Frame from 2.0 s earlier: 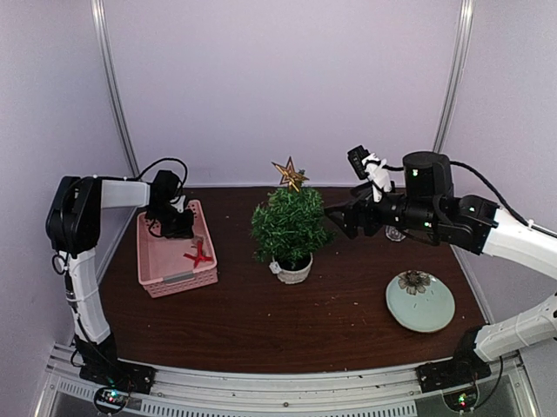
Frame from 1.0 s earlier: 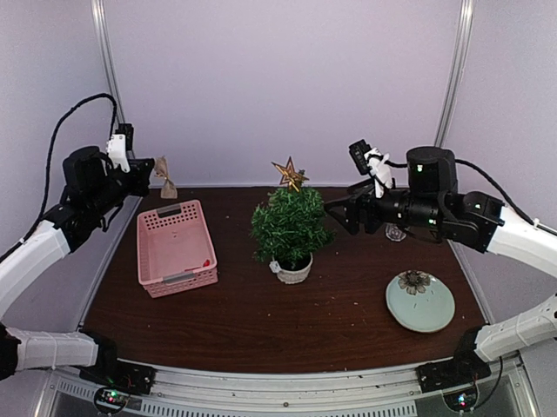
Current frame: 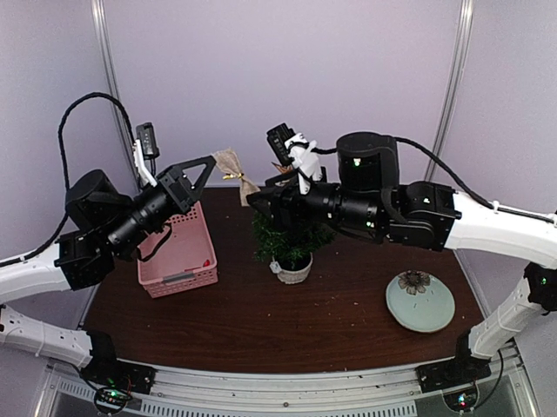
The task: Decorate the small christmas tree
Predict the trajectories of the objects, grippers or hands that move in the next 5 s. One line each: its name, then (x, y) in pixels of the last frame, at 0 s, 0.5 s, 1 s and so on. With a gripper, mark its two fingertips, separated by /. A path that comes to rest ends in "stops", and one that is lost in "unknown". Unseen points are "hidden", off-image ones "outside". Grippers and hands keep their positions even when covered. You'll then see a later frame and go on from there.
tan burlap bow: (238, 176) (259, 187) (295, 234) (305, 253) (299, 237) (299, 212) (298, 202) (287, 209) (280, 220) (278, 223) (278, 226)
robot's left gripper: (212, 159)/(212, 159) (220, 169)/(228, 169) (246, 198)/(254, 219) (276, 243)/(277, 253) (276, 247)/(276, 247) (276, 206)/(276, 206) (277, 203)/(277, 203) (269, 214)/(269, 214) (260, 227)/(260, 227) (260, 223)/(260, 223) (260, 228)/(261, 228)
robot's right gripper: (248, 198)/(266, 185) (275, 196)/(275, 196) (320, 237)/(320, 237) (322, 253)/(322, 252) (327, 251)/(334, 227) (332, 223)/(350, 207) (321, 202)/(323, 200) (303, 210)/(303, 210) (299, 225)/(300, 225) stops

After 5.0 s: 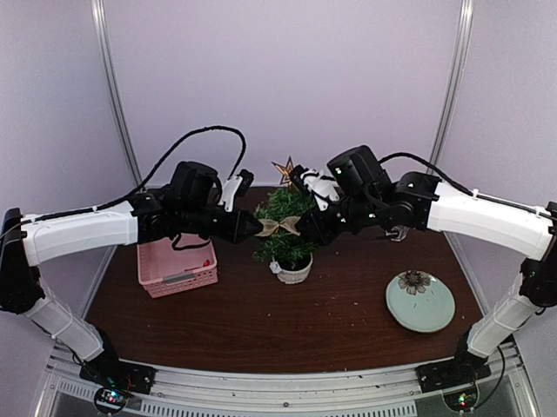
robot's left gripper: (260, 228)/(261, 228) (259, 227)/(261, 228) (234, 219)/(253, 223) (169, 232)/(183, 230) (182, 265)/(191, 269) (193, 259)/(201, 265) (196, 267)/(199, 271) (192, 260)/(192, 260) (190, 265)/(199, 272) (194, 268)/(197, 271) (192, 264)/(192, 264)
robot's right gripper: (298, 227)/(302, 224) (300, 225)/(303, 223) (297, 227)/(309, 219) (309, 207)/(336, 192) (319, 197)/(346, 186) (318, 197)/(344, 187) stops

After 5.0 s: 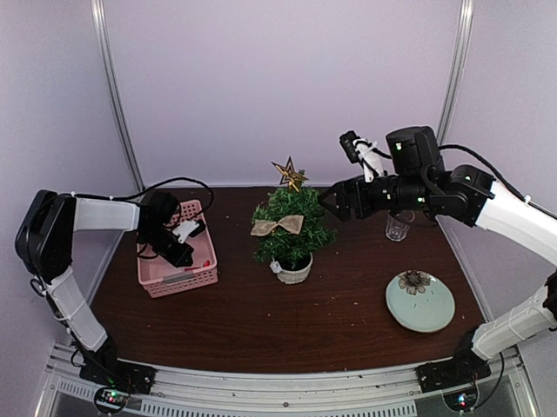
red ribbon bow: (198, 268) (198, 268) (198, 266) (198, 267) (199, 264) (190, 249) (209, 258) (255, 276) (305, 283) (284, 317) (284, 321)
robot's left gripper: (192, 264)/(192, 264) (196, 268)/(203, 274) (195, 266)/(196, 266) (192, 257)/(199, 264) (200, 262)/(205, 270) (200, 259)/(200, 259) (201, 230)/(201, 230) (265, 291)/(266, 291) (314, 282)/(335, 294) (304, 279)/(324, 299) (266, 279)/(280, 293)
robot's right gripper: (319, 200)/(345, 190) (321, 203)/(346, 193) (321, 203)/(346, 194) (322, 204)/(347, 195) (322, 204)/(348, 195) (323, 205)/(349, 195) (329, 206)/(354, 198) (361, 225)/(385, 219) (382, 238)/(407, 234) (363, 249)/(388, 244) (349, 256)/(367, 253)

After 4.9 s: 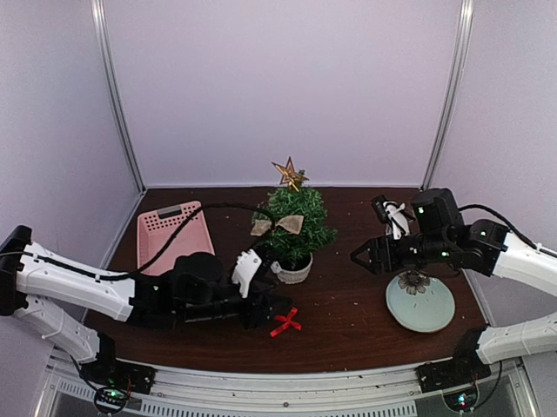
tan burlap bow: (278, 226) (278, 226) (278, 226) (276, 225) (268, 223) (260, 218) (257, 215) stops
robot's left gripper: (277, 285)/(291, 300) (229, 269)/(242, 272) (225, 270)/(238, 272) (220, 267)/(234, 268) (218, 266)/(231, 266) (216, 266)/(229, 267) (215, 266)/(229, 267) (211, 266)/(225, 267) (205, 269)/(218, 270) (200, 268)/(214, 269) (200, 270)/(214, 270)
robot's right gripper: (351, 257)/(369, 253) (346, 231)/(361, 234) (331, 228)/(336, 232) (330, 232)/(332, 234) (326, 239)/(329, 241) (316, 250)/(320, 253) (305, 252)/(311, 256) (321, 247)/(331, 250) (304, 320)/(310, 315) (291, 326)/(297, 320) (299, 330)/(303, 325)

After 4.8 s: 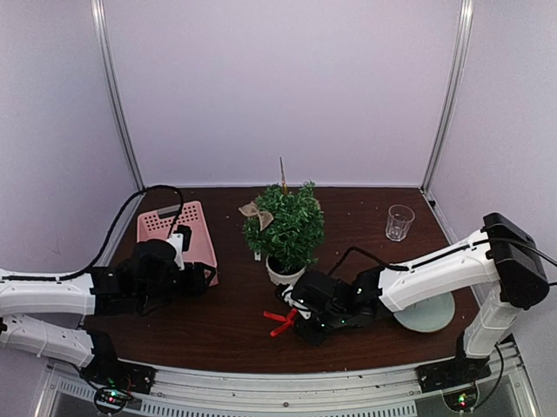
red ribbon bow: (284, 321) (284, 321) (284, 321) (308, 317) (326, 315) (335, 317) (339, 319) (339, 319) (341, 319) (347, 316) (352, 313)
robot's left gripper: (200, 270)/(214, 270) (199, 270)/(213, 270) (200, 272)/(214, 273) (198, 268)/(212, 268) (196, 267)/(210, 267) (196, 267)/(210, 268) (197, 264)/(211, 264) (195, 263)/(210, 263) (193, 262)/(208, 262) (189, 258)/(203, 257) (189, 258)/(202, 257)
robot's right gripper: (296, 332)/(303, 324) (323, 324)/(324, 324) (301, 329)/(310, 319) (302, 328)/(302, 327) (338, 302)/(338, 302) (351, 316)/(351, 315) (348, 295)/(353, 273) (338, 317)/(354, 304) (339, 328)/(354, 318) (359, 318)/(373, 309) (350, 309)/(359, 303)

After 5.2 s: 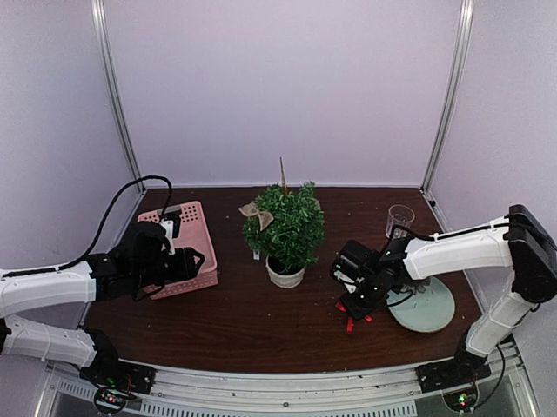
red ribbon bow: (352, 313) (352, 312) (350, 284) (330, 240) (317, 230) (315, 228) (314, 223) (312, 217) (313, 212) stops
robot's left gripper: (189, 258)/(203, 257) (188, 257)/(201, 257) (189, 258)/(202, 257) (189, 257)/(202, 256) (190, 260)/(203, 259) (190, 256)/(204, 254) (191, 257)/(204, 255) (192, 256)/(205, 254) (191, 255)/(204, 254) (191, 255)/(205, 254) (182, 247)/(197, 244)
robot's right gripper: (349, 313)/(355, 309) (351, 310)/(351, 310) (355, 284)/(355, 284) (333, 239)/(333, 239) (321, 225)/(321, 225) (316, 225)/(316, 225) (324, 215)/(324, 215) (316, 203)/(316, 203) (308, 218)/(311, 216) (310, 216)/(319, 209) (329, 202)/(344, 192)

